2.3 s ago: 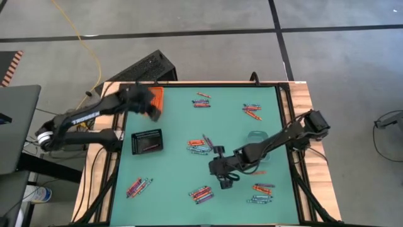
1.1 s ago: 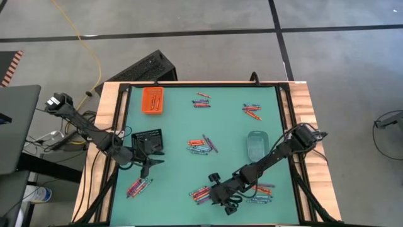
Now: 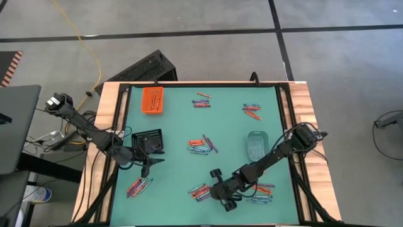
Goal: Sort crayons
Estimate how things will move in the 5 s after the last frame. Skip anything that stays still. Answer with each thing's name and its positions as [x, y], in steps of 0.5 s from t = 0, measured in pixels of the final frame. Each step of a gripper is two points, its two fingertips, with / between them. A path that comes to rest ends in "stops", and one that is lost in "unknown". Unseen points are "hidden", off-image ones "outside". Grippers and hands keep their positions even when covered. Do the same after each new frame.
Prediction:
purple crayon: [205, 198] [200, 194] [188, 178] [186, 168] [184, 162] [181, 159] [176, 160] [173, 162] [174, 159] [175, 158] [176, 156]
robot's left gripper: [165, 154]/[165, 160] [165, 152]/[166, 158] [175, 157]/[176, 162] [179, 155]/[179, 158] [178, 156]/[179, 158] [178, 156]/[179, 158] [179, 156]/[180, 159] [178, 158]/[179, 161] [178, 158]/[178, 161] [177, 158]/[177, 159] [173, 155]/[174, 156]
robot's right gripper: [213, 196]/[213, 195] [207, 195]/[207, 195] [194, 173]/[194, 173] [192, 163]/[192, 163] [190, 157]/[190, 157] [188, 152]/[188, 152] [183, 155]/[183, 155] [178, 154]/[178, 154] [179, 152]/[179, 152] [180, 153]/[179, 152] [187, 165]/[184, 160]

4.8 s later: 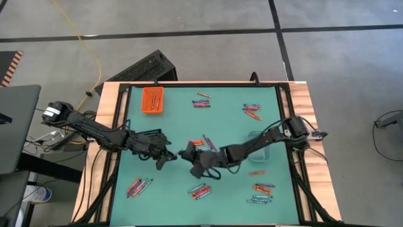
purple crayon: [176, 156] hidden hidden hidden hidden [149, 146] stops
robot's left gripper: [177, 157]/[177, 158] [162, 141]/[162, 141] [150, 141]/[150, 141] [148, 139]/[149, 141] [161, 130]/[163, 134] [176, 167]/[175, 171] [176, 171]/[175, 175] [173, 151]/[174, 155] [173, 157]/[173, 160] [173, 159]/[173, 163] [174, 160]/[173, 164]
robot's right gripper: [182, 158]/[180, 154] [200, 174]/[197, 169] [202, 178]/[199, 173] [200, 176]/[198, 170] [201, 172]/[199, 165] [197, 163]/[197, 158] [197, 153]/[198, 149] [198, 155]/[199, 150] stops

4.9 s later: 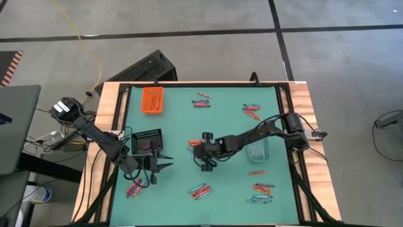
blue crayon: [200, 153] hidden hidden hidden hidden hidden hidden hidden [261, 148] stops
robot's left gripper: [173, 160]/[173, 164] [174, 160]/[173, 164] [173, 160]/[173, 164] [173, 161]/[173, 165] [173, 161]/[173, 165] [173, 161]/[173, 165] [173, 161]/[173, 164] [180, 160]/[179, 164] [200, 149]/[200, 152] [197, 136]/[197, 140] [194, 138]/[195, 141]
robot's right gripper: [199, 155]/[199, 151] [200, 158]/[201, 154] [201, 154]/[201, 154] [214, 147]/[214, 147] [250, 137]/[250, 137] [258, 142]/[258, 142] [261, 143]/[263, 142] [251, 139]/[254, 136] [242, 159]/[243, 157] [238, 170]/[238, 167] [236, 167]/[236, 164]

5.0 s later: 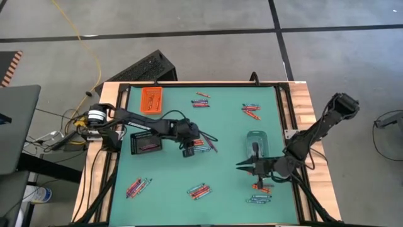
robot's left gripper: [194, 138]/[195, 141] [193, 138]/[194, 141] [195, 137]/[195, 140] [190, 135]/[190, 138] [188, 136]/[188, 139] [184, 139]/[184, 140] [187, 135]/[187, 135] [168, 109]/[168, 109] [152, 99]/[154, 100] [150, 99]/[153, 101] [163, 107]/[166, 110]

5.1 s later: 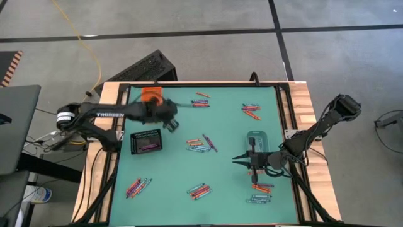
orange crayon: [254, 115] [254, 115] hidden hidden [254, 115] [254, 115] [254, 115] [253, 117] [249, 124] [239, 132] hidden
orange crayon: [251, 115] [251, 115] hidden hidden [251, 115] [251, 115] [251, 115] [250, 118] [245, 124] [236, 133] hidden
robot's left gripper: [170, 112]/[173, 115] [190, 144]/[191, 148] [189, 151]/[190, 155] stops
robot's right gripper: [233, 161]/[233, 159] [232, 159]/[232, 156] [229, 134]/[230, 131] [243, 114]/[244, 112] [246, 115]/[248, 114] [245, 114]/[246, 113] [247, 114]/[249, 110] [246, 116]/[247, 114] [233, 119]/[233, 119] [231, 138]/[232, 136] [232, 143]/[232, 140]

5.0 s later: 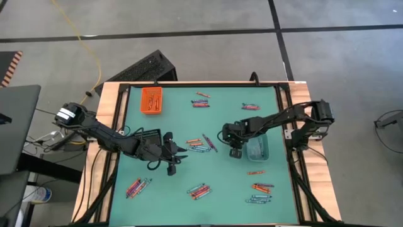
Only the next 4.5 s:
robot's left gripper: [187, 151]/[188, 156] [187, 151]/[188, 156] [186, 152]/[187, 156] [186, 152]/[187, 156] [186, 152]/[187, 156] [187, 152]/[187, 156] [187, 148]/[187, 153] [172, 130]/[173, 134] [171, 119]/[172, 123] [172, 127]/[173, 131]
robot's right gripper: [232, 143]/[232, 140] [236, 124]/[236, 122] [242, 113]/[243, 111] [244, 107]/[247, 103] [255, 106]/[257, 101] [257, 109]/[260, 105] [253, 115]/[256, 111] [251, 116]/[253, 112] [248, 116]/[250, 113] [245, 117]/[245, 117]

